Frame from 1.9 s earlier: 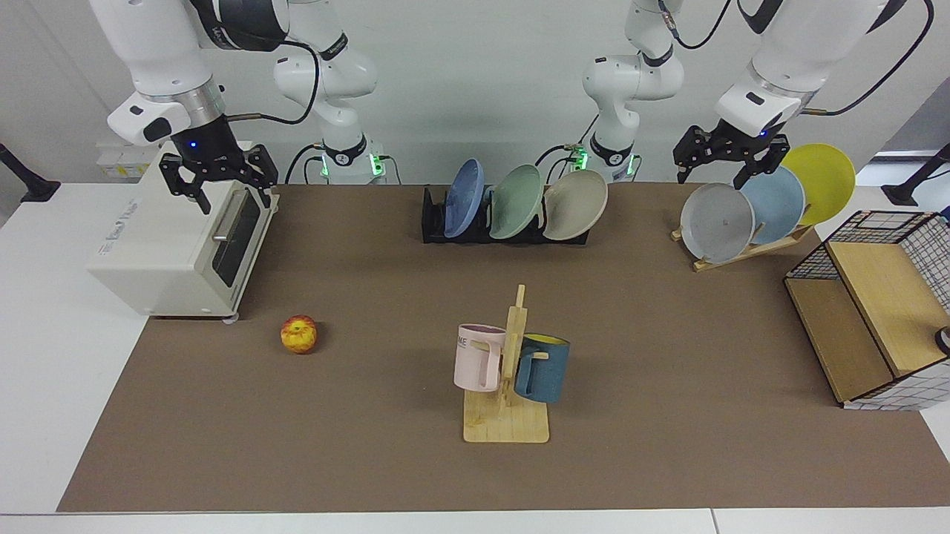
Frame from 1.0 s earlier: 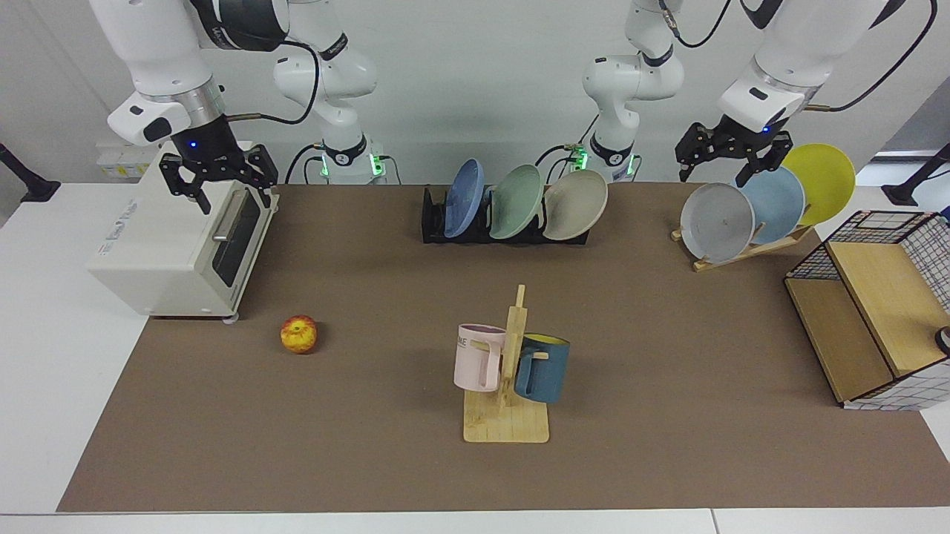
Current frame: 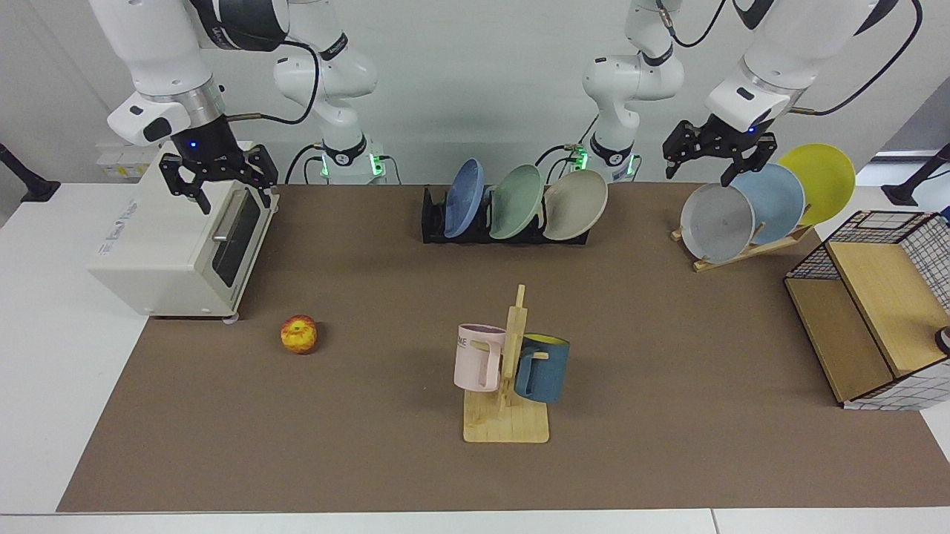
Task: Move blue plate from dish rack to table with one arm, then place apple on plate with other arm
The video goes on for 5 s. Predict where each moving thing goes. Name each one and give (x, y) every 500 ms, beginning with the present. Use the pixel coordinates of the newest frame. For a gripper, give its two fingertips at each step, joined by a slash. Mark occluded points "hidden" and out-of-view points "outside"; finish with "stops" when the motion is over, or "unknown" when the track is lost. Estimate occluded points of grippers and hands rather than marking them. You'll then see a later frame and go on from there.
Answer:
blue plate: (465, 197) (465, 197) (465, 197) (465, 197) (465, 197) (464, 198) (464, 195) (471, 190) (492, 204) (529, 244) (522, 276)
right gripper: (668, 178)/(724, 185) (612, 172)/(664, 182) (553, 159)/(601, 174) (475, 155)/(518, 170) (451, 174)/(488, 187) (461, 179)/(486, 185) (472, 175)/(482, 178) (480, 167)/(490, 171) (505, 179)/(513, 184) (550, 220)/(558, 226) (551, 262)/(554, 269)

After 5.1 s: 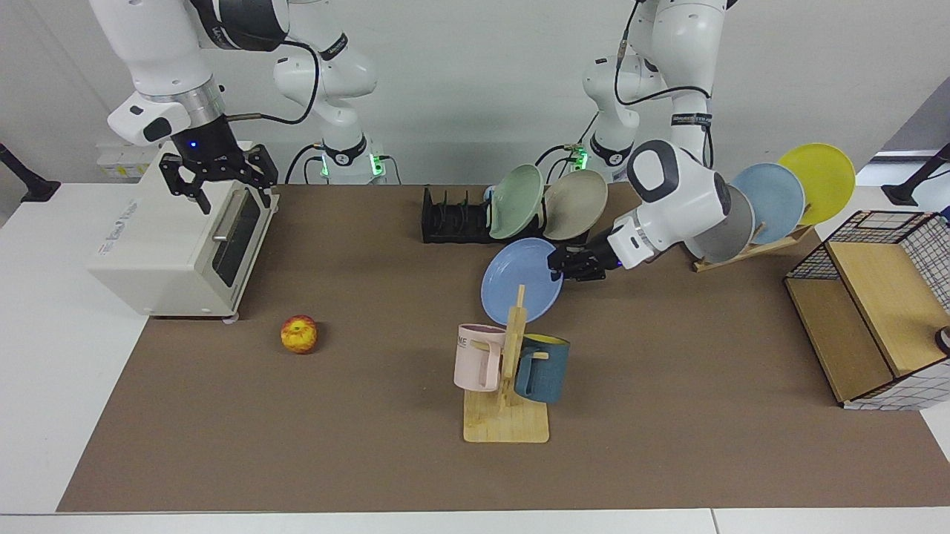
blue plate: (521, 282) (512, 292) (511, 295) (506, 297) (500, 304) stops
left gripper: (206, 214)/(269, 206) (206, 214)/(269, 206) (206, 214)/(269, 206) (206, 214)/(269, 206) (206, 214)/(269, 206) (206, 214)/(269, 206) (206, 214)/(269, 206) (208, 214)/(270, 206) (222, 237)/(282, 230) (257, 314)/(309, 304) (274, 347)/(322, 337)
right gripper: (551, 270)/(554, 277) (541, 285)/(543, 292) (533, 291)/(536, 297) (529, 289)/(532, 295) (533, 291)/(537, 300) (540, 286)/(552, 298) (621, 210)/(658, 214) (637, 197)/(692, 203) (648, 189)/(704, 195) (656, 187)/(711, 190) (659, 184)/(714, 188)

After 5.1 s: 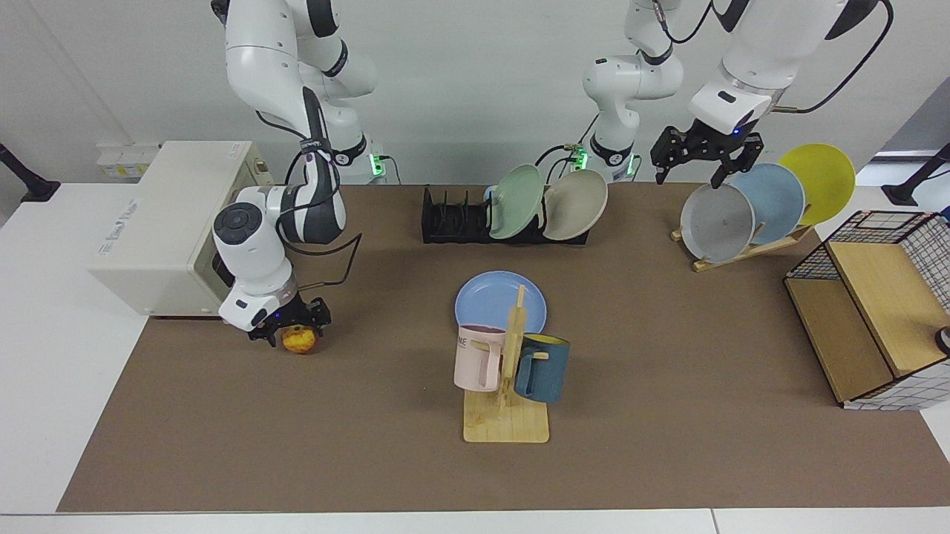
red-yellow apple: (298, 334) (301, 334) (371, 310) (464, 272) (501, 282) (500, 288) stops
left gripper: (275, 347)/(322, 337) (285, 343)/(320, 334) (355, 319)/(392, 310) (448, 279)/(484, 273) (485, 286)/(519, 283) (485, 292)/(518, 290) (484, 295)/(519, 291) (474, 301)/(524, 295) (462, 303)/(514, 298) (269, 257)/(327, 251) (243, 237)/(302, 231)

